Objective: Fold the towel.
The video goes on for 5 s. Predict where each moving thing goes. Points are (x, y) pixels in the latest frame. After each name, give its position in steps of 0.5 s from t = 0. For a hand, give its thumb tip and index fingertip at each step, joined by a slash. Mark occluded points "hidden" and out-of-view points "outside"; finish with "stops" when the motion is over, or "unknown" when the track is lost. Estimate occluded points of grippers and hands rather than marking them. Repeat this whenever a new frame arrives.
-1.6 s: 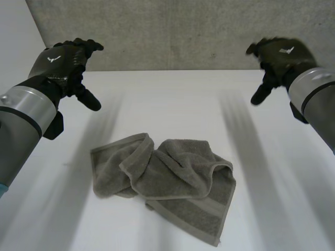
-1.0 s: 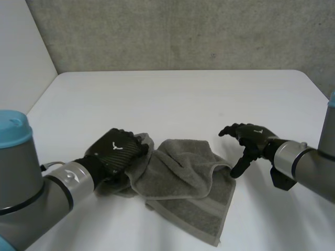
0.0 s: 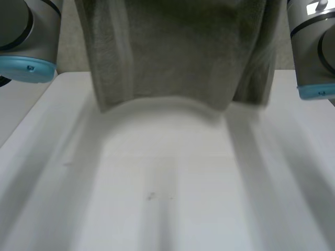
gray towel: (176, 39) (176, 75) (176, 110) (175, 128) (178, 129) (177, 129) (179, 126) (188, 114) (191, 94) (187, 107) (183, 107)
left robot hand: outside outside (91, 68)/(97, 58) (94, 101)/(102, 91) (96, 113)/(104, 104) (97, 116)/(104, 107) (90, 109)/(97, 100) (59, 78)/(63, 65) (76, 44)/(80, 33) (93, 96)/(99, 86) (96, 120)/(104, 112)
right robot hand: outside outside (249, 158)/(224, 123) (240, 144)/(213, 118) (226, 141)/(213, 129) (228, 135)/(220, 126) (247, 123)/(239, 113) (312, 93)/(301, 77) (306, 38)/(297, 24) (274, 93)/(264, 80) (261, 128)/(249, 115)

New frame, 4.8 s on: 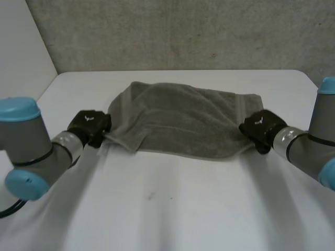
gray towel: (183, 120) (183, 88) (183, 55) (183, 53) (187, 150) (194, 153) (194, 147) (194, 142) stops
left robot hand: (101, 140)/(108, 130) (89, 91)/(97, 84) (77, 42)/(85, 37) (82, 49)/(90, 36) (80, 165)/(90, 155) (86, 143)/(97, 130) (95, 143)/(111, 120) (105, 142)/(124, 109) (110, 142)/(131, 104) (111, 141)/(132, 102) (112, 140)/(133, 101)
right robot hand: (254, 144)/(242, 130) (270, 105)/(260, 91) (286, 66)/(277, 53) (280, 76)/(266, 60) (287, 178)/(268, 165) (291, 145)/(273, 130) (290, 151)/(274, 133) (288, 157)/(275, 135) (290, 160)/(278, 138) (295, 161)/(282, 141) (297, 161)/(285, 144)

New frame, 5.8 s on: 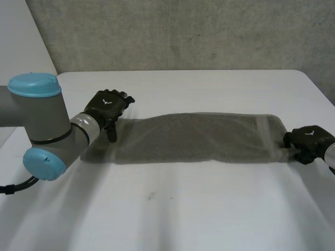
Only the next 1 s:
gray towel: (194, 139) (191, 141) (188, 144)
left robot hand: (113, 140)/(133, 100) (108, 131)/(126, 90) (103, 122)/(118, 79)
right robot hand: (296, 157)/(287, 145) (227, 160)/(219, 149) (159, 162)/(151, 154)

